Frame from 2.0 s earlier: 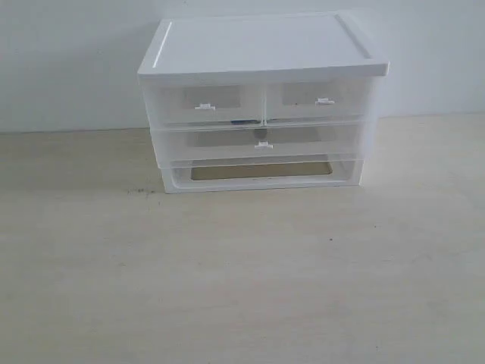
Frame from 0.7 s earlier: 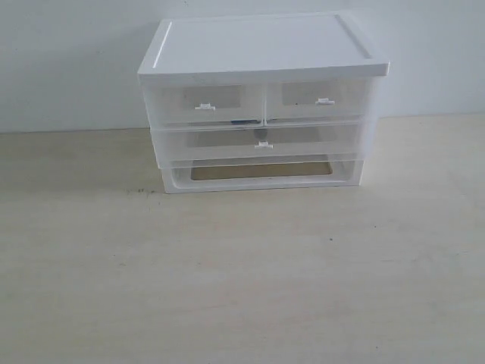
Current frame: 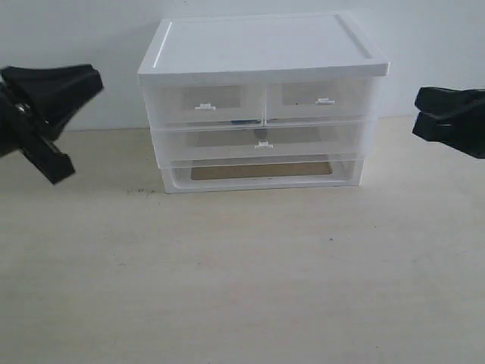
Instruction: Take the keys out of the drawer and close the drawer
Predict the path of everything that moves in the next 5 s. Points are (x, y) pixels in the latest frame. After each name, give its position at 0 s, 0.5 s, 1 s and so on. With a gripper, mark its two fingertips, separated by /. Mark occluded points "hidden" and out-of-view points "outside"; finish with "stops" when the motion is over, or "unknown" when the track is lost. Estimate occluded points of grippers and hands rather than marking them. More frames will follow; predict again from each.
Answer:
robot's left gripper: (99, 77)/(102, 80) (158, 131)/(160, 133) (161, 127)/(163, 129) (210, 144)/(211, 147) (262, 130)/(267, 168) (276, 133)/(272, 165) (276, 143)/(273, 154) (276, 146)/(275, 150) (275, 159)/(274, 161) (282, 152)/(280, 167) (275, 144)/(273, 163)
robot's right gripper: (417, 94)/(417, 94) (373, 105)/(373, 105) (349, 106)/(349, 106) (344, 106)/(345, 106) stops

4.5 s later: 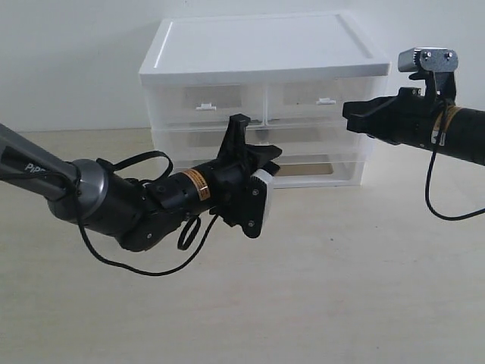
bunch of keys with blue fob: (252, 125) (253, 126) (253, 128) (253, 133) (252, 141) (252, 142) (252, 142) (252, 142) (252, 142) (252, 143) (254, 155)
wide clear plastic drawer: (263, 140) (264, 141) (264, 142) (265, 148) (267, 157) (267, 158) (267, 158) (267, 158) (267, 158) (267, 159) (270, 171)
robot's left gripper: (282, 152)/(280, 167) (275, 144)/(273, 163) (275, 147)/(275, 150) (281, 172)/(280, 175) (301, 196)/(300, 199) (284, 122)/(286, 126) (234, 115)/(249, 159) (238, 131)/(250, 170) (238, 150)/(246, 182) (239, 162)/(241, 175) (246, 183)/(247, 192)

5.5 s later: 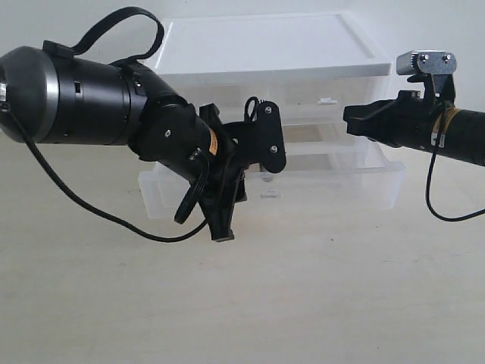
bunch of keys with blue fob: (255, 158) (255, 158) (255, 158) (255, 158) (255, 158) (255, 158) (254, 158) (254, 153) (252, 128) (276, 118) (284, 150)
robot's left gripper: (242, 180)/(244, 201) (252, 131)/(274, 171) (263, 136)/(302, 151) (250, 150)/(289, 162) (239, 152)/(276, 161) (244, 149)/(281, 157) (256, 154)/(281, 160) (262, 153)/(271, 157) (270, 112)/(279, 118) (277, 92)/(287, 100) (325, 176)/(334, 189)

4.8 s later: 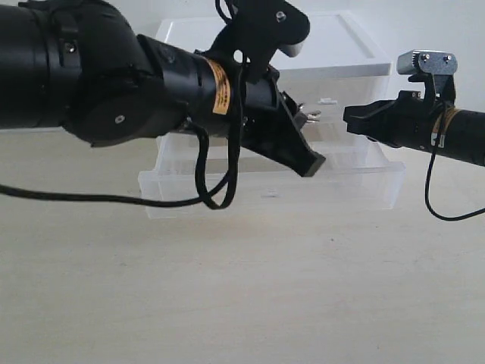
bunch of keys with blue fob: (285, 126) (282, 186) (282, 236) (287, 246) stops
wide clear plastic drawer: (270, 174) (270, 174) (270, 174) (270, 174) (270, 174) (270, 174) (267, 157) (265, 145) (263, 140) stops
robot's left gripper: (290, 114)/(301, 123) (332, 285)/(338, 301) (295, 227)/(299, 239) (288, 209)/(301, 244) (289, 237)/(290, 241) (277, 211)/(278, 214) (273, 180)/(274, 183) (264, 159)/(266, 162) (266, 148)/(268, 151) (264, 139)/(266, 141) (206, 94)/(209, 96)
robot's right gripper: (344, 112)/(345, 112) (344, 112)/(345, 112) (345, 112)/(345, 112) (345, 112)/(345, 112) (345, 112)/(345, 112) (345, 112)/(345, 112) (345, 112)/(345, 112) (345, 113)/(345, 113) (345, 113)/(345, 113) (342, 112)/(342, 112) (348, 99)/(348, 99)

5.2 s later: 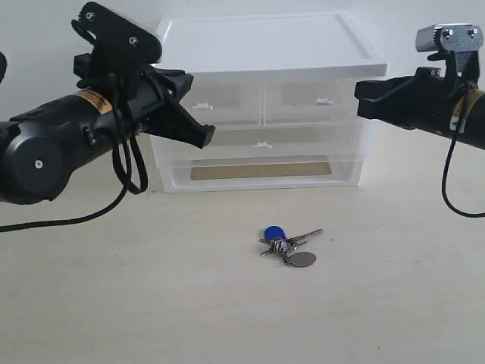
robot's left gripper: (180, 81)/(182, 82) (203, 111)/(205, 112) (195, 110)/(197, 112) (113, 59)/(116, 61) outside outside outside outside outside outside outside
robot's right gripper: (355, 89)/(355, 89) (352, 109)/(352, 109) (352, 109)/(352, 109) (386, 70)/(386, 70) (467, 12)/(467, 12) outside outside stops

